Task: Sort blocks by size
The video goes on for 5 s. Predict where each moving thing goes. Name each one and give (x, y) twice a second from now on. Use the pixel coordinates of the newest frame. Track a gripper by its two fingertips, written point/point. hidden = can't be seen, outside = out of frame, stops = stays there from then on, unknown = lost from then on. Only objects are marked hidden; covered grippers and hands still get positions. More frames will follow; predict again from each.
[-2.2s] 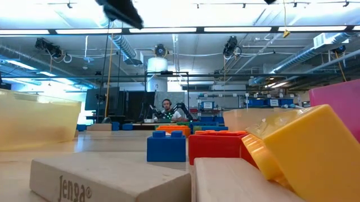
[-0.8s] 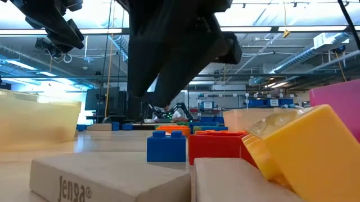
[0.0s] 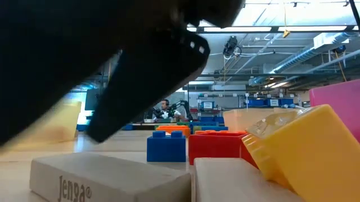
wooden Jenga block: (110, 181) (113, 181) (103, 177) (163, 145) (223, 114) (271, 88) hidden hidden hidden hidden hidden
robot's left gripper: (84, 41)/(77, 31) (84, 38)/(76, 27) (87, 33)/(79, 21) (97, 14)/(90, 0) (102, 3)/outside outside outside outside outside (125, 9)/outside (107, 50)/(111, 45)
robot's right gripper: outside/(95, 125) (65, 196)/(126, 173) (95, 191)/(119, 178) (144, 32)/(153, 36) (225, 44)/(230, 43) (268, 93)/(275, 94) (279, 116)/(285, 116) (275, 119)/(286, 119) (272, 114)/(281, 114) (266, 99)/(274, 102) (261, 77)/(267, 80)

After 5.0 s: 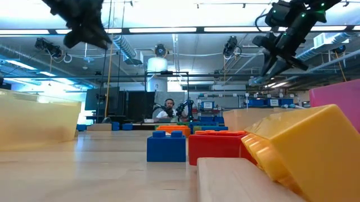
robot's left gripper: (107, 50)/(111, 45) (89, 87)/(96, 86) (74, 107)/(82, 108) (63, 117)/(76, 122) (47, 131)/(63, 136) (48, 133)/(58, 135) (57, 108)/(66, 109) (38, 85)/(49, 82) (16, 102)/(24, 100) (9, 111)/(18, 111) (12, 111)/(21, 111)

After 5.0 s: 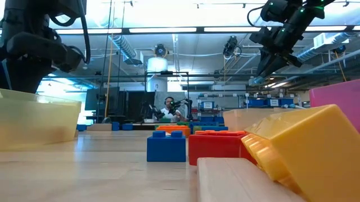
blue toy brick: (205, 128) (205, 128) (205, 128) (205, 128) (205, 128) (205, 128) (206, 128) (206, 107) (202, 55) (198, 24) (183, 9)
blue toy brick: (215, 133) (215, 133) (215, 133) (215, 133) (215, 133) (215, 133) (226, 133) (242, 134) stops
orange toy brick: (173, 132) (173, 132) (173, 132) (173, 132) (173, 132) (171, 132) (161, 132) (150, 132) stops
long green toy brick: (197, 132) (197, 132) (197, 132) (197, 132) (197, 132) (195, 132) (188, 133) (181, 133) stops
robot's left gripper: (12, 111)/(21, 111) (59, 76)/(58, 72) (100, 69)/(98, 67) (100, 84)/(99, 81) (101, 89)/(100, 86) (98, 91)/(99, 89) (100, 90)/(101, 88) (102, 88)/(105, 85) (119, 72)/(124, 63) (143, 33)/(143, 21) (168, 17)/(166, 1)
robot's right gripper: (257, 75)/(262, 78) (255, 74)/(259, 76) (245, 57)/(251, 62) (225, 49)/(233, 54) (217, 78)/(220, 81) (217, 123)/(219, 122) (201, 130)/(207, 130) (203, 124)/(207, 125) (201, 61)/(205, 63) (196, 29)/(199, 33) (179, 9)/(181, 15)

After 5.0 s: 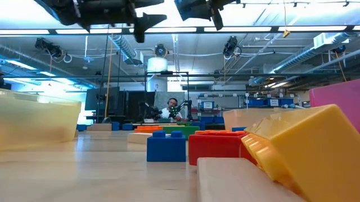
blue toy brick: (183, 9) (183, 9) (183, 14) (173, 23) (116, 37) (61, 25) hidden hidden hidden hidden hidden
robot's left gripper: (168, 17)/(166, 1) (186, 12)/outside (190, 3)/outside (185, 20)/(185, 14) (125, 38)/(127, 34) (59, 35)/(64, 28) outside outside outside outside outside
robot's right gripper: (179, 9)/(181, 15) (178, 9)/(181, 15) (178, 8)/(181, 15) (192, 28)/(198, 37) (210, 50)/(216, 56) (211, 50)/(216, 55) (212, 51)/(216, 55) (211, 51)/(216, 55) (211, 49)/(215, 54) (211, 50)/(215, 54) (209, 48)/(214, 53)

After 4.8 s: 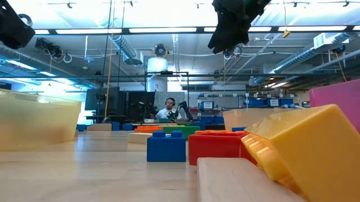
blue toy brick: (197, 127) (197, 127) (197, 127) (197, 127) (199, 124) (202, 116) (205, 108) (248, 37) hidden hidden hidden
robot's left gripper: outside (65, 70)/(67, 66) (106, 66)/(107, 64) (108, 84)/(108, 80) (118, 75)/(119, 70) (118, 76)/(119, 71) (119, 76)/(120, 71) (128, 66)/(130, 60) (129, 65)/(130, 60) stops
robot's right gripper: (209, 48)/(214, 53) (207, 44)/(212, 50) (194, 52)/(204, 59) (197, 100)/(207, 101) (197, 123)/(204, 123) (197, 135)/(200, 135) (205, 112)/(208, 112) (240, 39)/(246, 43) outside outside outside

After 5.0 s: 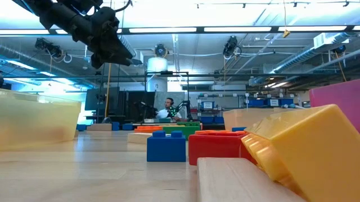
blue toy brick: (242, 134) (242, 134) (242, 134) (242, 134) (242, 134) (242, 134) hidden hidden (334, 5) hidden hidden
robot's right gripper: outside outside outside (259, 31)/(249, 38) (245, 60)/(232, 66) (234, 109)/(230, 112) (231, 128)/(245, 128) (242, 142)/(249, 140) (259, 36)/(268, 43) outside outside

